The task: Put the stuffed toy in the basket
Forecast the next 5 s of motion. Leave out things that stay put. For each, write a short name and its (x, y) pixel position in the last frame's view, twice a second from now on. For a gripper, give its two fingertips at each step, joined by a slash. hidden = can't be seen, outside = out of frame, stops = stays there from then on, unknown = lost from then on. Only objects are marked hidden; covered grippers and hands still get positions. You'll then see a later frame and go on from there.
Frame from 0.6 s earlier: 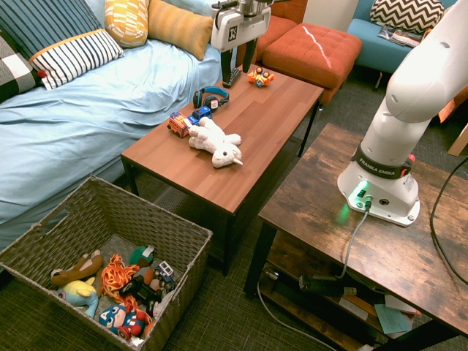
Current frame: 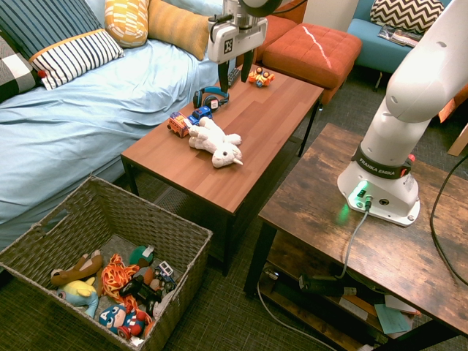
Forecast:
white stuffed unicorn: (216, 143) (216, 143) (216, 143) (216, 143) (216, 143) (216, 142) (205, 135) (173, 140) (148, 171) (117, 227) (107, 253)
gripper: (242, 82)/(225, 92) (240, 109)/(221, 117) (235, 132)/(217, 141) (229, 141)/(211, 150) (225, 145)/(208, 155) (224, 148)/(212, 155) (210, 140)/(207, 143) (176, 148)/(174, 151) (154, 179)/(152, 183) (123, 231)/(121, 235) (114, 258)/(111, 262)

